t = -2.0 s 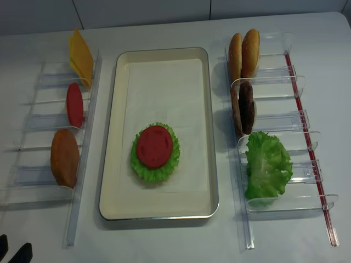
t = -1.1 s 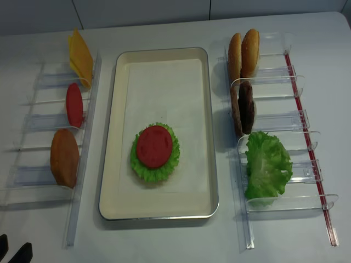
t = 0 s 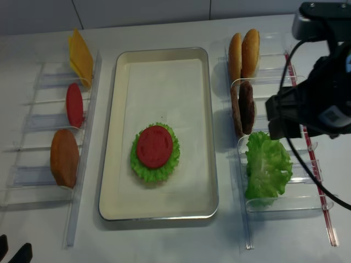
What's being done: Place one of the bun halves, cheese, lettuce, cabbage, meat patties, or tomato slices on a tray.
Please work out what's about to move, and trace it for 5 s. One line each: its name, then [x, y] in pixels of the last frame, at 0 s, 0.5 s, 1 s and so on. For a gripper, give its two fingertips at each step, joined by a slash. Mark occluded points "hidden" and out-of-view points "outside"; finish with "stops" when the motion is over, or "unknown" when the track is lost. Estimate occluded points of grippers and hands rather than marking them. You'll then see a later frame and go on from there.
brown meat patty: [236, 112] [236, 112] [236, 112] [236, 112] [236, 112] [236, 112] [239, 112] [240, 111] [235, 97] [211, 89] [164, 110]
right gripper: [274, 137]/[310, 135] [247, 121]/[280, 118] [229, 112]/[260, 110] [218, 109]/[247, 109] [216, 112]/[244, 112] [225, 112]/[243, 112] [234, 110]/[243, 111] [236, 107]/[244, 108] [231, 91]/[240, 92] [211, 82]/[218, 84] [167, 102]/[172, 106]

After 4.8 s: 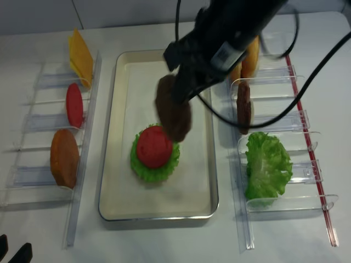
brown meat patty: [173, 108] [144, 114] [144, 134] [139, 140] [144, 141] [149, 143] [154, 144] [155, 145] stops
right gripper: [175, 100]/[180, 104] [150, 105]/[155, 110] [149, 124]/[153, 130] [144, 130]/[149, 136] [150, 132]/[154, 138] [155, 134]/[160, 140] [161, 136]/[166, 142] [163, 138]/[172, 143] [164, 139]/[178, 144] [169, 133]/[186, 135] [183, 115]/[203, 112]

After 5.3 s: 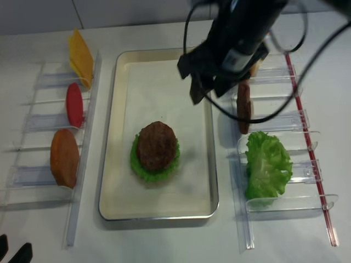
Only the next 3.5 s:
right gripper: [195, 102]/[218, 96] [256, 43]/[286, 45] outside outside outside outside outside outside

